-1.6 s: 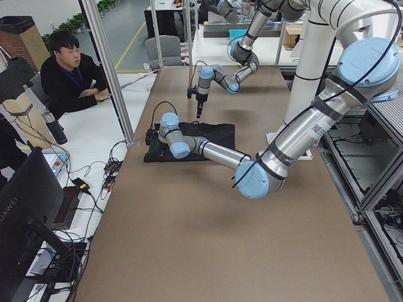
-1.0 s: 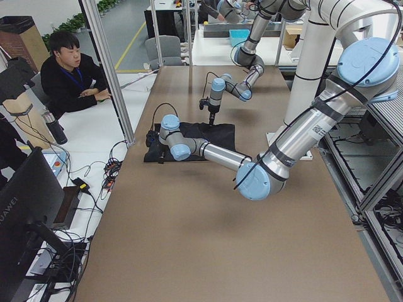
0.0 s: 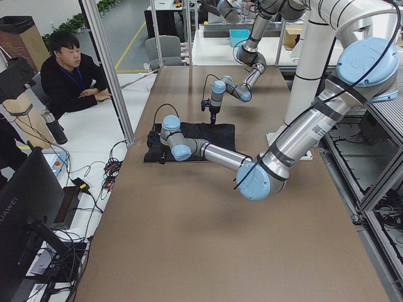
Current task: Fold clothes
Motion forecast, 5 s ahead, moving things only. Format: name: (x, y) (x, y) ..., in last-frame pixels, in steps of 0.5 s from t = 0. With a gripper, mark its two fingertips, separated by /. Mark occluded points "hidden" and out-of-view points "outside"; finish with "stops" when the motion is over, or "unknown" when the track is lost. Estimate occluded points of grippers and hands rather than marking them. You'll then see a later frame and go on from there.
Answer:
left gripper: (162, 164)/(162, 162) (162, 164)/(162, 162) (162, 164)/(162, 162) (162, 164)/(162, 162) (162, 165)/(163, 162) (163, 166)/(163, 162) (164, 167)/(165, 162) (167, 167)/(168, 162) (188, 164)/(187, 159) (213, 160)/(211, 155) (236, 159)/(233, 154)
right gripper: (212, 126)/(213, 126) (206, 125)/(207, 124) (199, 123)/(200, 123) (184, 123)/(186, 122) (175, 122)/(176, 121) (173, 121)/(174, 120) (172, 120)/(174, 117) (174, 116)/(176, 114) (187, 115)/(191, 113) (202, 115)/(209, 114) (216, 115)/(223, 115)

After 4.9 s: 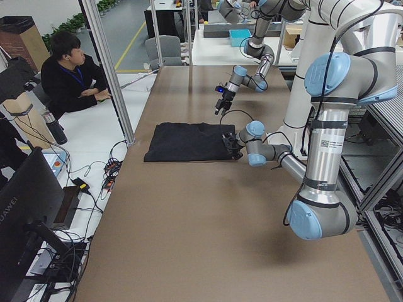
right gripper: (215, 115)/(223, 115) (217, 115)/(224, 116) (219, 115)/(226, 117) (220, 116)/(227, 118) (220, 116)/(227, 118) (220, 117)/(227, 119) (219, 121)/(226, 123) (219, 124)/(225, 126) (219, 125)/(224, 127) (220, 124)/(223, 125) (220, 123)/(222, 124)

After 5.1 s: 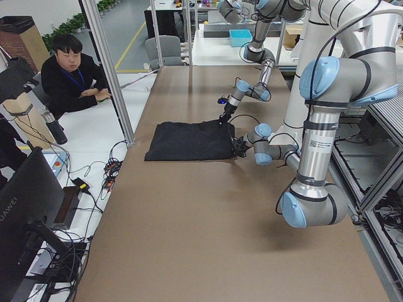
black garment: (192, 141) (200, 139) (208, 137) (208, 136) (207, 135) (205, 135) (203, 136) (201, 136) stops
left gripper: (236, 155)/(235, 154) (241, 148)/(240, 146) (247, 141)/(246, 139) (238, 133)/(238, 131) (227, 125)/(227, 123) (212, 128)/(212, 126) (197, 131)/(197, 129) (183, 134)/(183, 132) (183, 139)/(183, 137) (183, 142)/(183, 138) (180, 151)/(180, 146)
right gripper: (220, 123)/(222, 123) (229, 119)/(230, 120) (237, 116)/(239, 116) (233, 110)/(235, 111) (227, 104)/(229, 105) (217, 104)/(219, 105) (207, 105)/(209, 106) (197, 106)/(199, 107) (200, 110)/(202, 110) stops

